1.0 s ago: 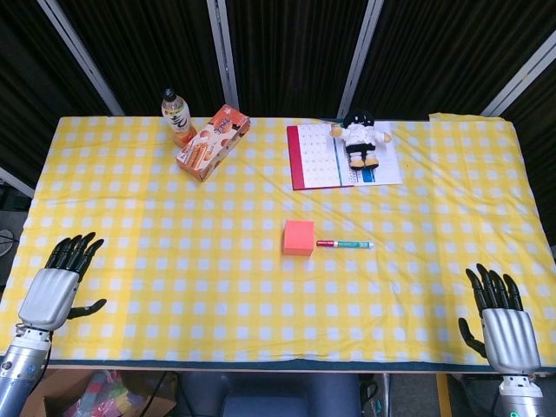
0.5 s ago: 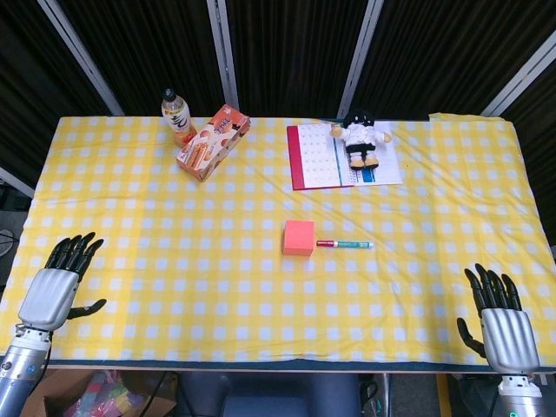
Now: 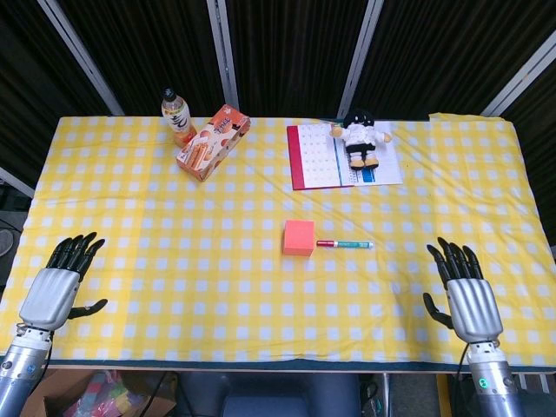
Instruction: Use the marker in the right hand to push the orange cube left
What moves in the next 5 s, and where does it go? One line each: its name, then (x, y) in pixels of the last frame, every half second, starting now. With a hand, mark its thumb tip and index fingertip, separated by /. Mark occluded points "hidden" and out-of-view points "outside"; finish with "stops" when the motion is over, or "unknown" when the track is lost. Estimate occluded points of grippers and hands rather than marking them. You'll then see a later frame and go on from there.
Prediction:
orange cube: (298, 238) (298, 238) (298, 238) (298, 238) (298, 238) (298, 238) (298, 238) (298, 238) (298, 238) (282, 238) (259, 240)
marker with red cap: (345, 244) (345, 244) (345, 244) (345, 244) (345, 244) (345, 244) (343, 246) (356, 237) (353, 239) (325, 239) (306, 241)
right robot hand: (426, 294)/(427, 245) (368, 265)/(363, 229) (349, 254)/(346, 226) (344, 253)/(343, 228) (341, 254)/(341, 231) (337, 255)/(337, 240) (335, 250)/(335, 242) (347, 240)/(348, 232) (344, 241)/(344, 235) (317, 242)/(317, 235) (298, 244)/(298, 238)

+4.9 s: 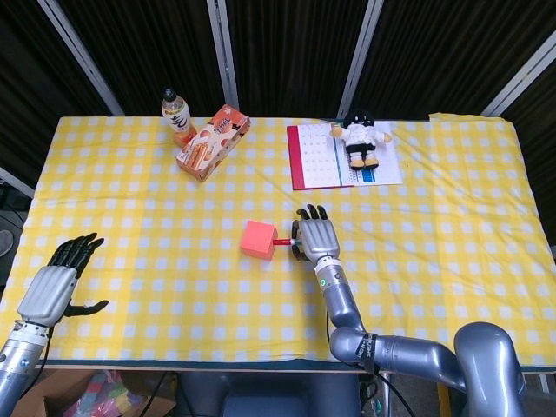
orange cube: (259, 240) (261, 241) (261, 241) (235, 246) (230, 249) (229, 249) (225, 248) (194, 253) stops
marker with red cap: (301, 242) (326, 240) (311, 239) (281, 245) (284, 247) (285, 252) (270, 249) (237, 255) (272, 247) (318, 243) (356, 245)
right robot hand: (294, 245)/(294, 238) (317, 242)/(317, 235) (302, 242)/(302, 235) (273, 250)/(273, 242) (276, 251)/(276, 244) (277, 255)/(277, 248) (262, 253)/(262, 246) (229, 259)/(229, 252) (264, 251)/(264, 244) (309, 247)/(309, 240) (350, 250)/(349, 238)

